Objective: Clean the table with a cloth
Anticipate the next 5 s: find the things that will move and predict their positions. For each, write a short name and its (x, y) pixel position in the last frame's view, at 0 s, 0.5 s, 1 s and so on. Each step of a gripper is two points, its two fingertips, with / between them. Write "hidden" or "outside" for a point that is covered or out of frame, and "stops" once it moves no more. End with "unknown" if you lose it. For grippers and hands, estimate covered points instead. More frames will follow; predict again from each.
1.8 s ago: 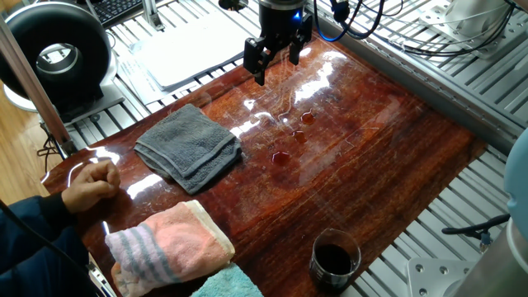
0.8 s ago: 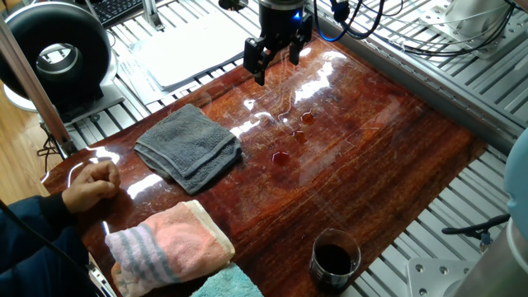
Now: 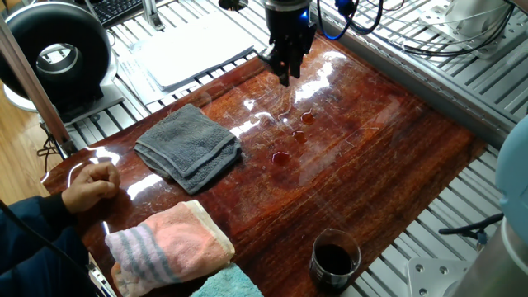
gripper: (291, 81)/(291, 80) (294, 78)/(295, 78) (290, 74)/(291, 73) (250, 76)/(250, 76) (204, 102)/(227, 84) (186, 126)/(209, 103) (173, 142)/(195, 117) (174, 148)/(194, 123) (175, 150)/(195, 124) stops

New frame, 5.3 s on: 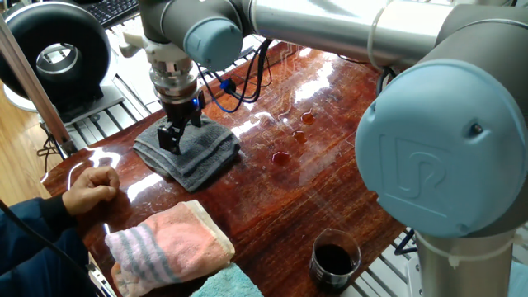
grey cloth: (187, 147) (186, 146) (186, 144) (188, 141) (195, 137) (209, 135) (241, 135) (277, 134) (287, 143) (293, 148) (294, 148)
gripper: (176, 152)/(196, 127) (178, 151)/(194, 129) (189, 135)/(189, 135) (191, 130)/(191, 130) (198, 126)/(198, 126) (209, 123)/(209, 123) (236, 119)/(236, 119) (270, 117)/(270, 116) (281, 127)/(281, 127) (292, 134)/(292, 133) (286, 134)/(286, 134)

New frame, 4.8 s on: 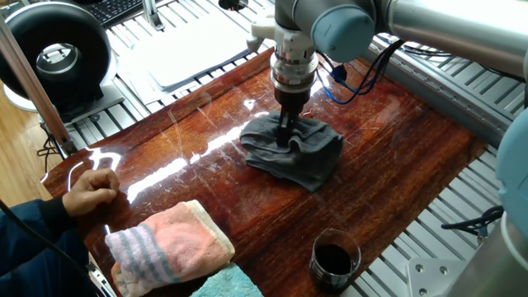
grey cloth: (293, 150) (296, 144) (299, 138) (318, 109) (320, 103) (311, 126) (297, 145) (279, 156) (275, 155) (291, 144) (309, 136)
gripper: (290, 135)/(290, 135) (285, 128)/(285, 128) (302, 110)/(302, 110) (313, 82)/(313, 81) (315, 83)/(314, 83) (304, 122)/(304, 121) (285, 143)/(285, 143) (262, 159)/(262, 158) (259, 153)/(260, 153) (277, 134)/(277, 134) (302, 122)/(302, 122)

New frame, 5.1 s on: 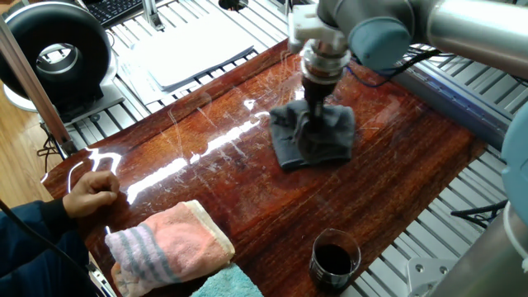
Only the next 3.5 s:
grey cloth: (313, 134) (329, 134) (338, 146) (311, 157) (261, 157) (238, 158) (243, 165) (243, 165)
gripper: (308, 120)/(308, 120) (331, 122)/(331, 121) (337, 143)/(337, 143) (301, 159)/(301, 159) (248, 153)/(248, 153) (227, 145)/(244, 124) (263, 119)/(266, 105) (289, 90)/(289, 89)

